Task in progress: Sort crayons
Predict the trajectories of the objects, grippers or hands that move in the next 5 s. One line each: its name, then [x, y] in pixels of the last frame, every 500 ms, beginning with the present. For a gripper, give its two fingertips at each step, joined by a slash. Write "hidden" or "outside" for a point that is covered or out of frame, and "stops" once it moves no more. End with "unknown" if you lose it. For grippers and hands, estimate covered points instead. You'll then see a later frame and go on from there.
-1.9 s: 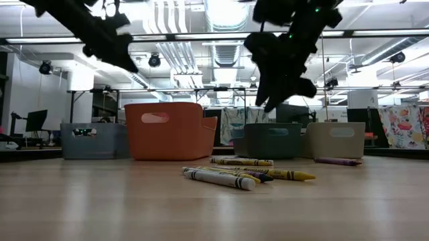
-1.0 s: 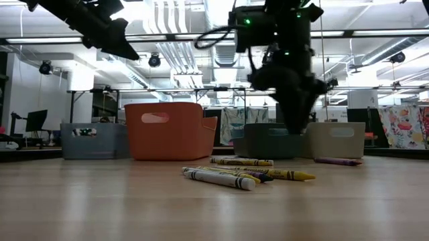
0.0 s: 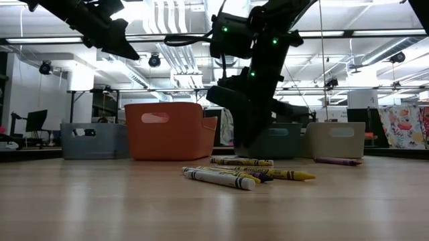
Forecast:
dark crayon: [240, 159] [240, 159] [241, 159] [247, 159] [231, 126] [202, 71] hidden hidden hidden hidden hidden
robot's left gripper: [135, 58]/[137, 58] [135, 58]/[137, 58] [135, 58]/[137, 58] [135, 58]/[137, 58] [135, 58]/[137, 58] [135, 58]/[137, 58] [133, 58]/[134, 58] [126, 56]/[128, 56] [126, 56]/[128, 56] [126, 57]/[128, 57] [133, 60]/[135, 57]
robot's right gripper: [240, 145]/[246, 145] [236, 149]/[242, 149] [245, 161]/[251, 160] [255, 165]/[257, 165] [246, 143]/[247, 143] [204, 73]/[204, 73] [188, 75]/[188, 76] [186, 113]/[186, 112] [187, 115]/[188, 115] [187, 114]/[190, 113] [205, 92]/[207, 93]

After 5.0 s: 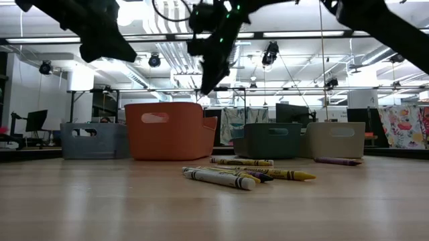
robot's left gripper: [133, 60]/[135, 57] [93, 62]/[94, 54] outside outside outside outside outside outside outside outside outside
robot's right gripper: [205, 92]/[207, 93] [234, 58]/[232, 62] [253, 38]/[249, 44] [276, 50]/[270, 56] [297, 65]/[290, 71] [310, 60]/[299, 66] [304, 71]/[291, 77] [260, 54]/[251, 60] outside/[187, 3] outside [196, 5]/[197, 8]

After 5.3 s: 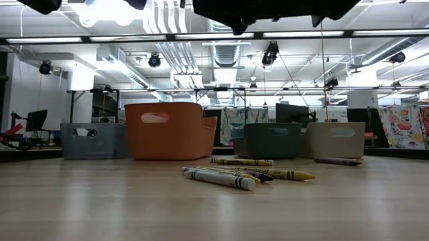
orange crayon: [183, 1] [194, 3] [201, 6] [228, 39] [264, 84] hidden hidden hidden hidden hidden hidden
robot's left gripper: outside outside outside outside outside outside [182, 5]/[184, 1] [181, 22]/[183, 18] [181, 20]/[183, 18] outside outside
robot's right gripper: [195, 5]/[195, 10] [193, 1]/[194, 8] [194, 5]/[194, 6] [217, 50]/[217, 50] [310, 109]/[311, 108] [329, 121]/[330, 121] [319, 119]/[323, 118] [291, 96]/[294, 96] [266, 75]/[268, 76] [231, 84]/[234, 86] [229, 133]/[231, 132]

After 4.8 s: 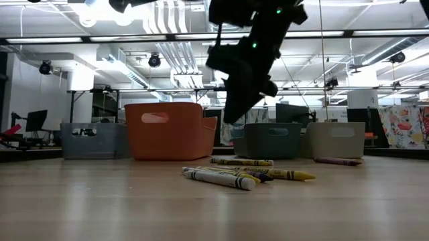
robot's left gripper: outside outside outside [170, 2]/outside [168, 10]/[170, 9] [165, 17]/[166, 16] stops
robot's right gripper: [229, 121]/[231, 121] [226, 136]/[228, 135] [226, 137]/[228, 136] [212, 138]/[214, 137] [215, 141]/[218, 139] [220, 156]/[222, 153] [221, 147]/[222, 145] [238, 137]/[239, 137] [245, 140]/[246, 140] [243, 158]/[244, 157] [245, 163]/[246, 161]

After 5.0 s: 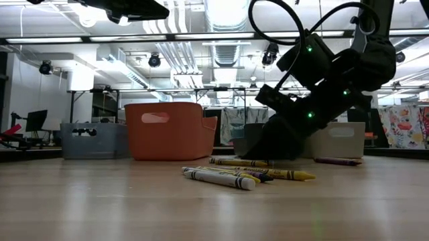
gray crayon: [236, 161] [238, 160] [221, 100] [198, 92] hidden hidden hidden hidden hidden hidden hidden
robot's left gripper: [165, 15]/[167, 14] [165, 14]/[167, 13] [153, 1]/outside [143, 0]/outside [140, 2]/outside [141, 3]/outside [142, 5]/[143, 2] [143, 9]/[144, 6] [154, 18]/[154, 14] [163, 4]/outside outside
robot's right gripper: [245, 163]/[246, 161] [246, 159]/[246, 159] [230, 97]/[230, 97] [204, 89]/[204, 89] [189, 118]/[189, 118] [182, 120]/[182, 120] [184, 122]/[185, 122] [196, 96]/[198, 97] [249, 47]/[250, 50] [307, 62]/[308, 64] [346, 117]/[348, 116]

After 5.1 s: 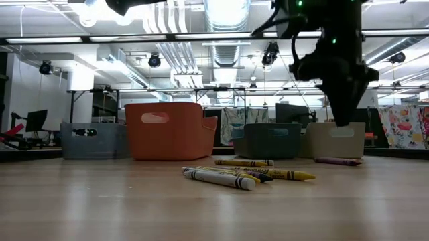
brownish orange crayon: [339, 161] [339, 161] [339, 161] [339, 161] [339, 161] [339, 161] [339, 161] [342, 161] [348, 161] [320, 118] [313, 109]
purple crayon: [337, 161] [337, 161] [337, 161] [337, 161] [337, 161] [337, 161] [337, 161] [333, 161] [326, 162] stops
robot's right gripper: [342, 124]/[345, 123] [332, 128]/[336, 127] [336, 132]/[341, 131] [332, 150]/[338, 149] [333, 156]/[340, 154] [335, 156]/[341, 154] [332, 154]/[338, 152] [334, 158]/[341, 156] [342, 165]/[344, 164] [324, 121]/[325, 121] [301, 99]/[302, 99]

